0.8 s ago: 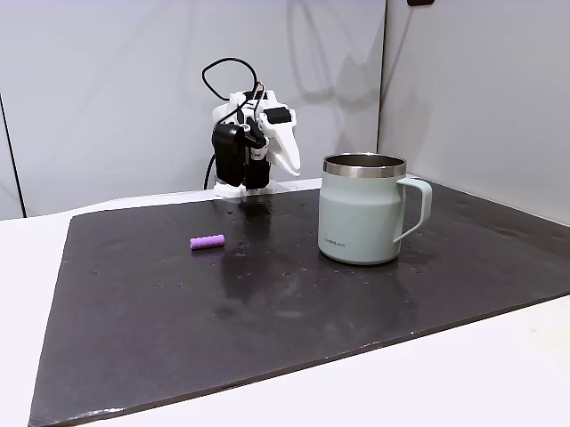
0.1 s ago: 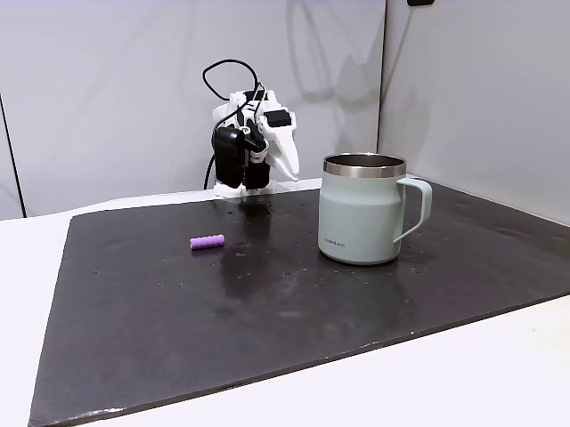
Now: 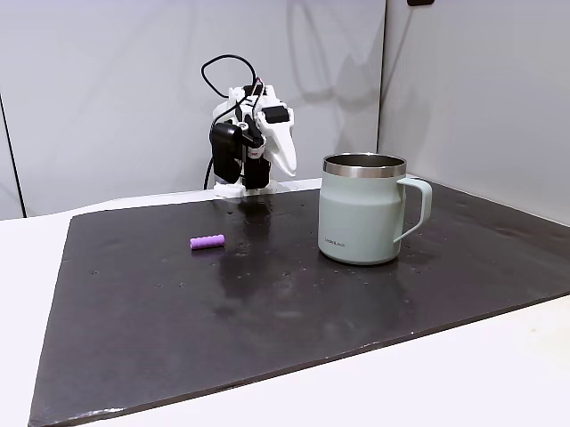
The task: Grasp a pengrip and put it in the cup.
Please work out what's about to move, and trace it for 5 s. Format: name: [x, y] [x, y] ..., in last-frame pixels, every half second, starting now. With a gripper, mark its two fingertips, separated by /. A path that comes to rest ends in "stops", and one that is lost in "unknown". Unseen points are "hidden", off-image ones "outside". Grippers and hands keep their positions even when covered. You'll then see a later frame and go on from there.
purple pen grip: [208, 242] [208, 242] [208, 242] [208, 242] [208, 242] [208, 242] [208, 242] [209, 238] [216, 201] [241, 127] [276, 82]
white robot gripper: [294, 173]/[291, 175] [273, 120]/[271, 122] [251, 110]/[249, 110] [218, 143]/[217, 142] [216, 197]/[213, 193] [214, 222]/[211, 216] [210, 239]/[208, 232] [209, 247]/[208, 240] [217, 206]/[216, 203] [243, 130]/[241, 130] [289, 83]/[283, 89]

